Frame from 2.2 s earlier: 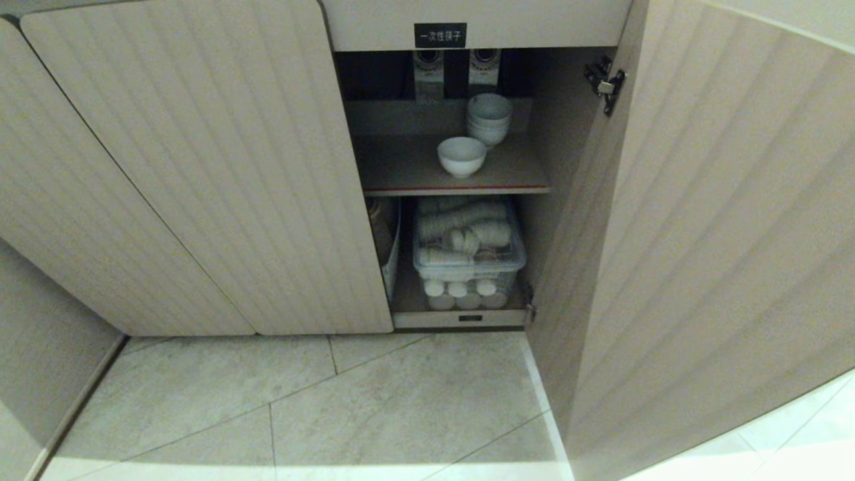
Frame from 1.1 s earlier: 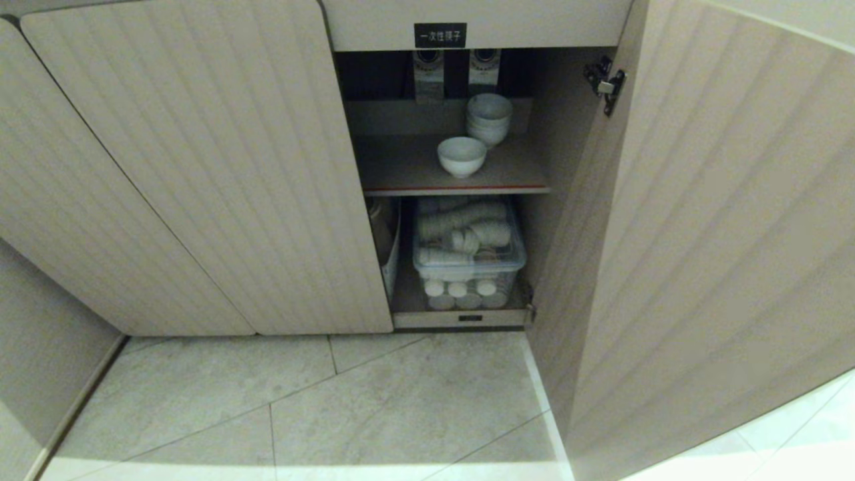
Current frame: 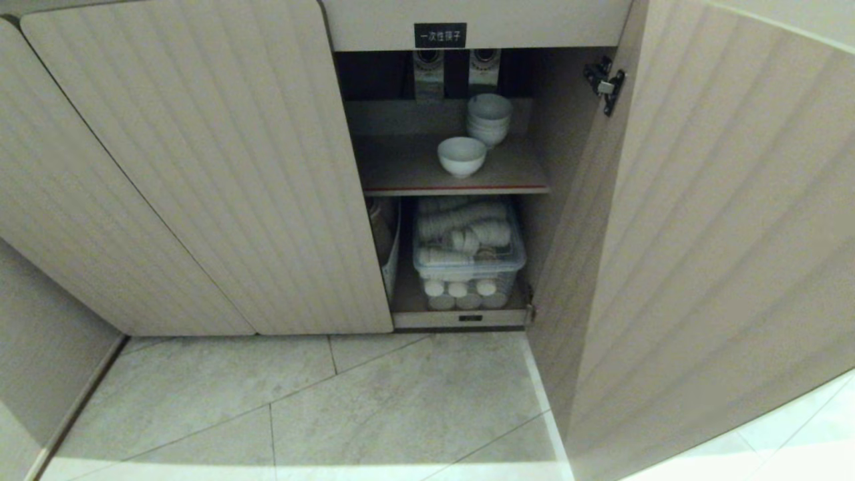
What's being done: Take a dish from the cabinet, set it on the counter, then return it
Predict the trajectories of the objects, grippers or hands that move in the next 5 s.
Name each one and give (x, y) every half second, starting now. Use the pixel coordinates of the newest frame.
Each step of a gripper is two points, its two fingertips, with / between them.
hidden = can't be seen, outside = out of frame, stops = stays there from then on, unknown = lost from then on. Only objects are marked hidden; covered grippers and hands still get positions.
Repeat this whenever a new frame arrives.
white bowl: (462, 156) (463, 156) (484, 156) (526, 156) (566, 156) (598, 156) (601, 156) (603, 156) (603, 158) (609, 167) (630, 194)

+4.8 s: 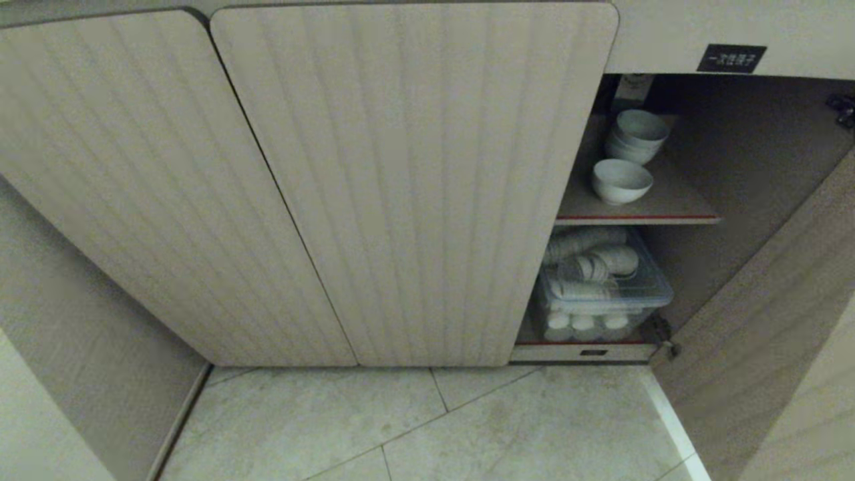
white bowl: (621, 182) (643, 211) (656, 224) stops

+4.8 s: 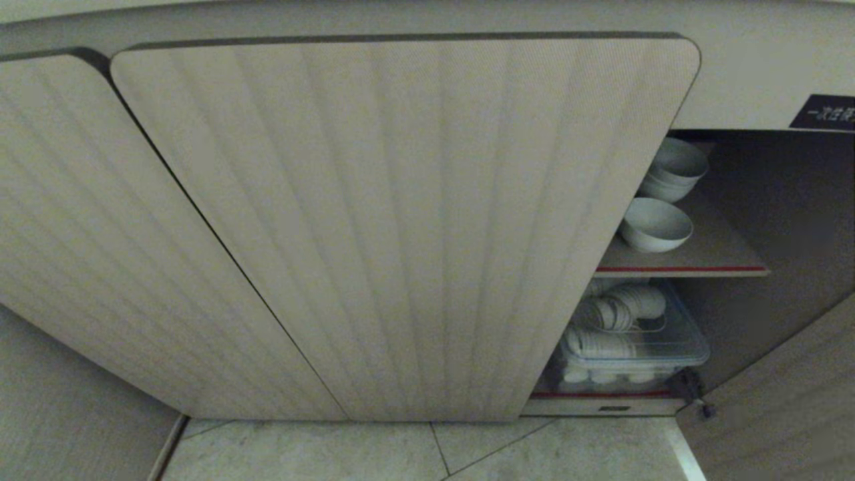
robot's right gripper: outside outside (843, 408)/(846, 408) (789, 346)/(792, 346) (737, 305)/(739, 305) (692, 276)/(694, 276) (686, 260)/(688, 259) (686, 257)/(688, 257) stops

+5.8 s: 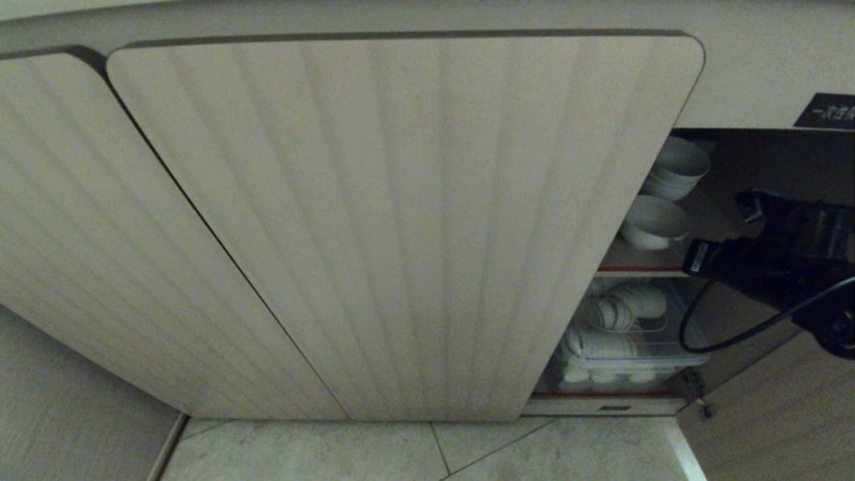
robot's right gripper: (674, 246)/(698, 249) (664, 241)/(709, 248) (659, 240)/(711, 249) (657, 236)/(711, 248) (657, 230)/(712, 243) (656, 231)/(711, 246) (657, 227)/(711, 245) (655, 220)/(708, 239) stops

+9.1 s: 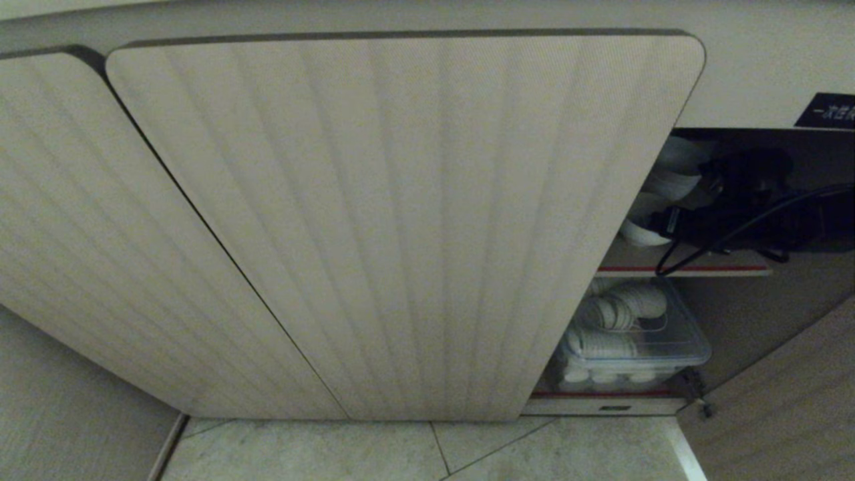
robot's right gripper: (639, 225)/(691, 239) (638, 224)/(690, 238) (638, 224)/(690, 238) (638, 218)/(690, 233) (639, 217)/(690, 232) (639, 221)/(691, 236) (639, 222)/(691, 237) (641, 223)/(687, 236) (660, 228)/(668, 231) (661, 230)/(667, 231) (662, 240)/(668, 241)

